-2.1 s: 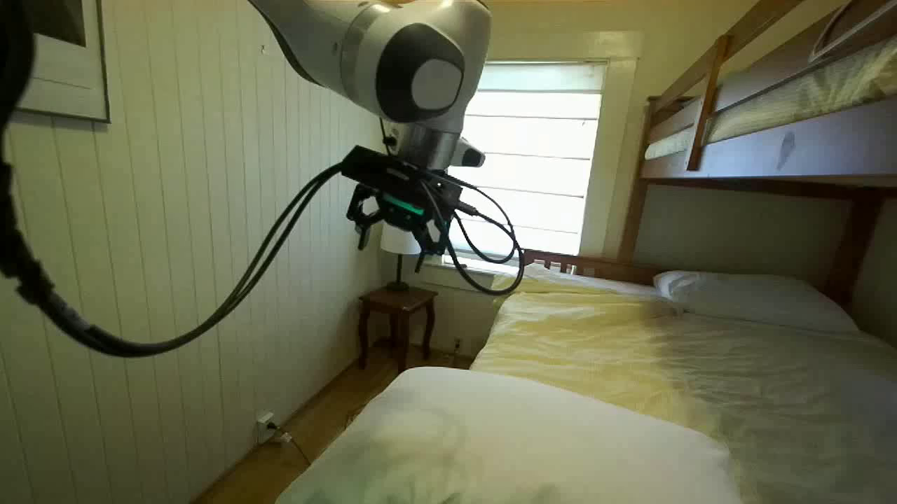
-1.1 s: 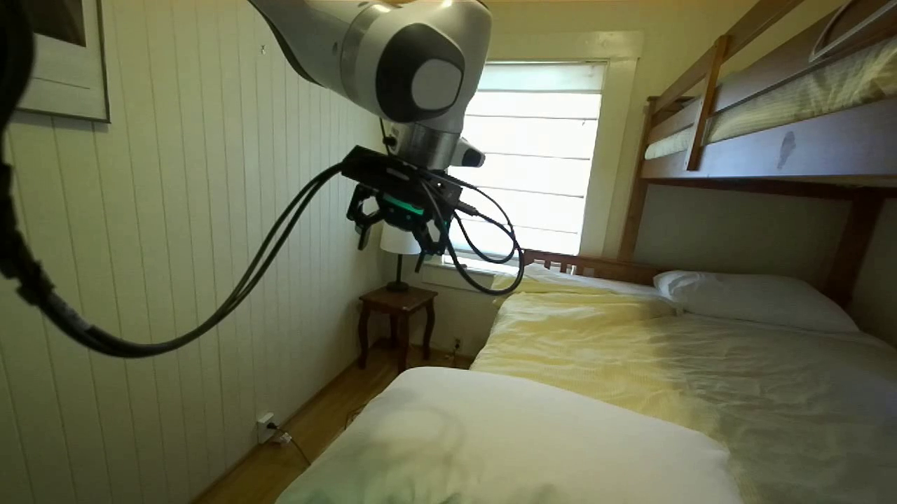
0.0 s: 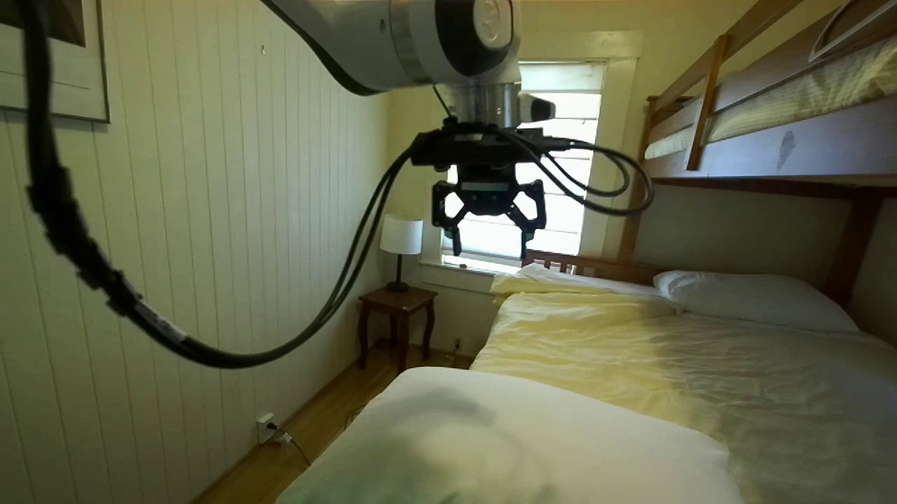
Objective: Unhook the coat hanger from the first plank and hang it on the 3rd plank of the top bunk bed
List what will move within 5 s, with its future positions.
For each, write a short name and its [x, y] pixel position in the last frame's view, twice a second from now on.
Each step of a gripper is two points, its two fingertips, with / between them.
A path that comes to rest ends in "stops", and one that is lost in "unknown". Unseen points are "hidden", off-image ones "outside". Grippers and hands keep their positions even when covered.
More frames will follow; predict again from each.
gripper: [525, 256]/[465, 254] [626, 196]/[554, 221] [665, 138]/[585, 189] [711, 101]/[630, 168] outside/[817, 37] outside outside outside outside outside outside

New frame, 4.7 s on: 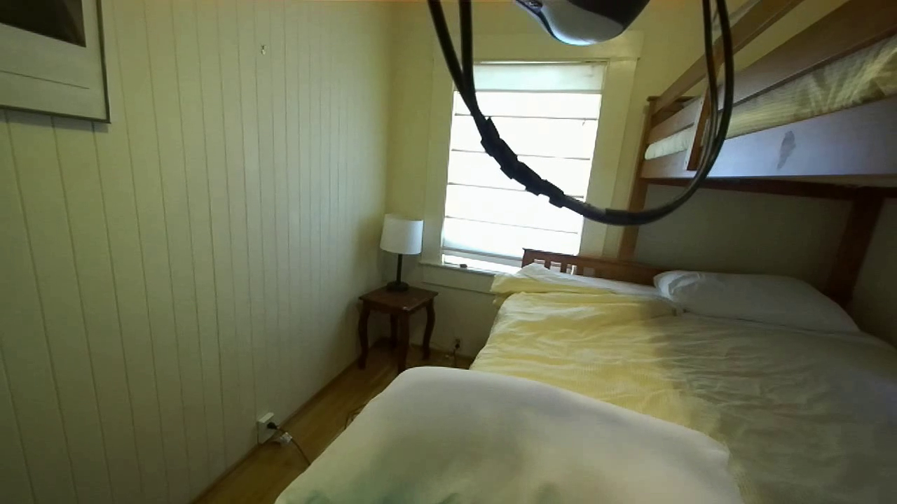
white coat hanger: hidden [720, 11] [721, 30] [722, 50] [722, 72] [709, 110] [696, 147] [700, 162] [723, 172] [743, 171] [757, 175]
gripper: outside outside [771, 14]/[768, 24] [765, 53]/[762, 63] [760, 62]/[758, 72] [692, 153]/[689, 161] [697, 194]/[693, 202] [705, 211]/[700, 219] [725, 223]/[720, 232] [748, 228]/[743, 236] [773, 232]/[766, 240]

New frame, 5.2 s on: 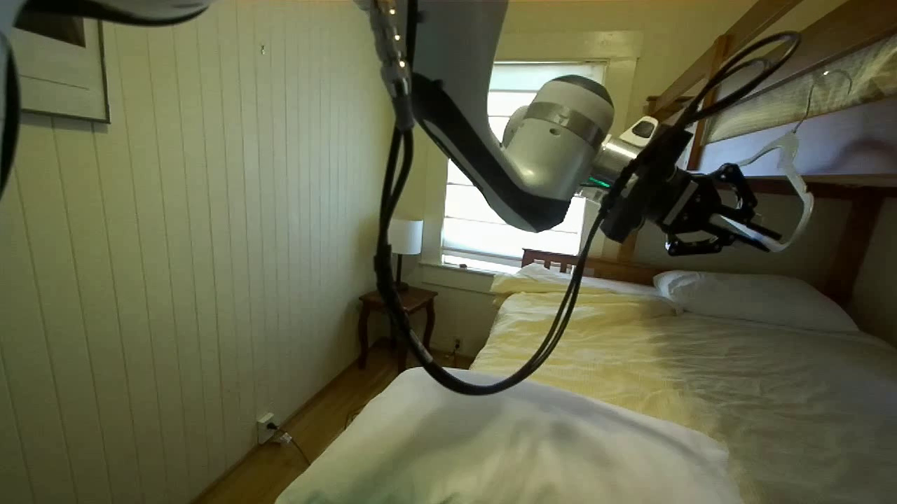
white coat hanger: [762, 176] [735, 206] [739, 204] [759, 186] [769, 178] [770, 184] [772, 198] [774, 213] [777, 221] [782, 220] [788, 220]
gripper: [775, 235]/[768, 243] [732, 265]/[724, 271] [725, 275]/[718, 281] [775, 239]/[767, 247] [777, 238]/[770, 245] [782, 238]/[774, 245] [763, 257]/[755, 263] [746, 269]/[737, 274] [771, 244]/[737, 269] [712, 175]/[676, 218] [723, 136]/[678, 179]

